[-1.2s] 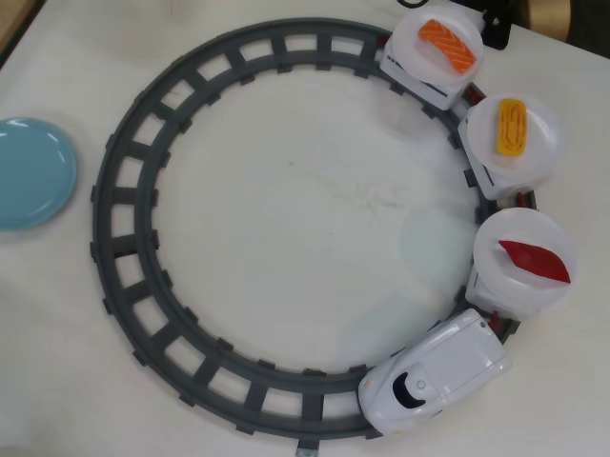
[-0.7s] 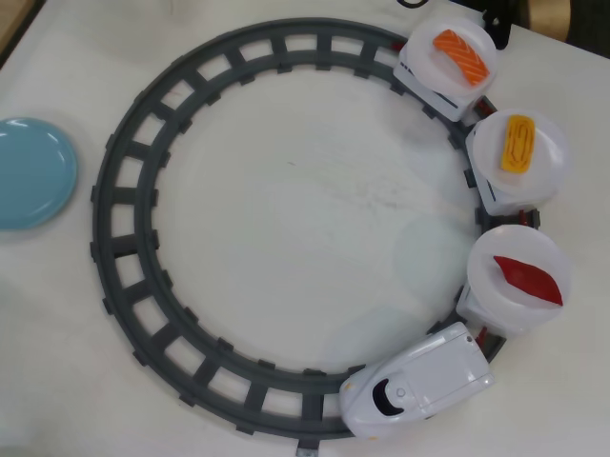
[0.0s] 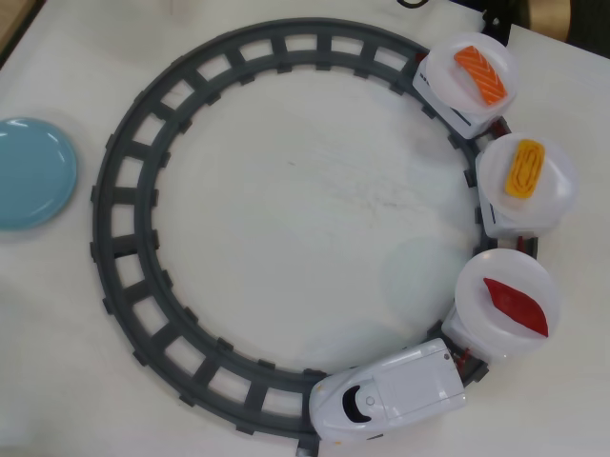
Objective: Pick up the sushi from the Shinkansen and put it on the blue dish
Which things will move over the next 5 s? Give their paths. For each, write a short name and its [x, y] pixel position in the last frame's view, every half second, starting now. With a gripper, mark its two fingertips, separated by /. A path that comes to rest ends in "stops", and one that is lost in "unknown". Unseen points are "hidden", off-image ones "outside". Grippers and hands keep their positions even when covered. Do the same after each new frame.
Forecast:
red tuna sushi: [517, 307] [505, 325] [491, 342] [474, 357] [456, 372] [436, 382] [415, 391] [394, 400] [377, 406] [354, 411] [311, 351]
yellow egg sushi: [525, 169] [527, 187] [528, 207] [525, 226] [523, 245] [516, 262] [508, 280] [500, 297] [494, 309] [482, 323] [468, 337]
orange salmon sushi: [480, 74] [492, 89] [503, 104] [512, 122] [521, 139] [526, 158] [530, 177] [534, 196] [535, 209] [533, 226] [530, 245]
white toy Shinkansen train: [387, 392] [366, 398] [342, 401] [318, 400] [294, 399] [272, 393] [252, 386] [231, 379] [218, 374] [201, 366] [186, 356]
white robot gripper: outside outside [142, 279]/[143, 292] [225, 335]/[224, 356] [307, 391]/[304, 420] [349, 397]/[341, 432] [380, 391]/[366, 430] [410, 385]/[391, 429] [401, 391]/[378, 425] [366, 406]/[342, 419] [319, 344]/[300, 359]

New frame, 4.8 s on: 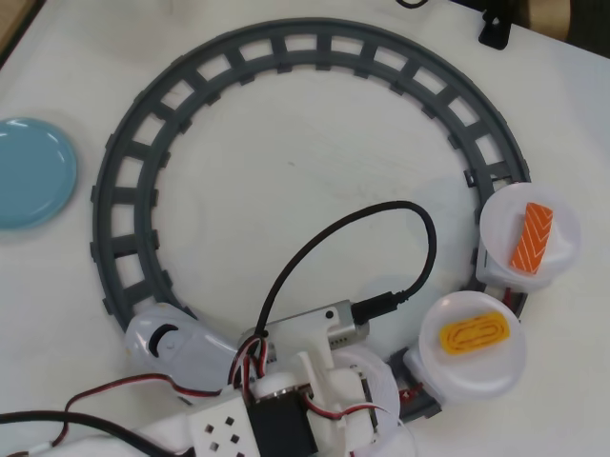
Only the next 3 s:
red tuna sushi: [347, 411] [230, 240] [0, 187] [6, 172] [23, 173] stops
yellow egg sushi: [474, 332] [457, 347] [440, 360] [422, 370] [401, 378] [380, 384] [368, 387]
orange salmon sushi: [532, 238] [527, 259] [520, 277] [511, 296] [500, 313] [487, 330] [479, 339]
white toy Shinkansen train: [191, 360] [176, 348] [164, 333] [152, 317] [142, 300] [134, 281] [130, 269]
white robot gripper: [360, 406]/[336, 419] [244, 233]/[234, 252] outside outside [7, 162]/[9, 190] [5, 161]/[10, 193] outside

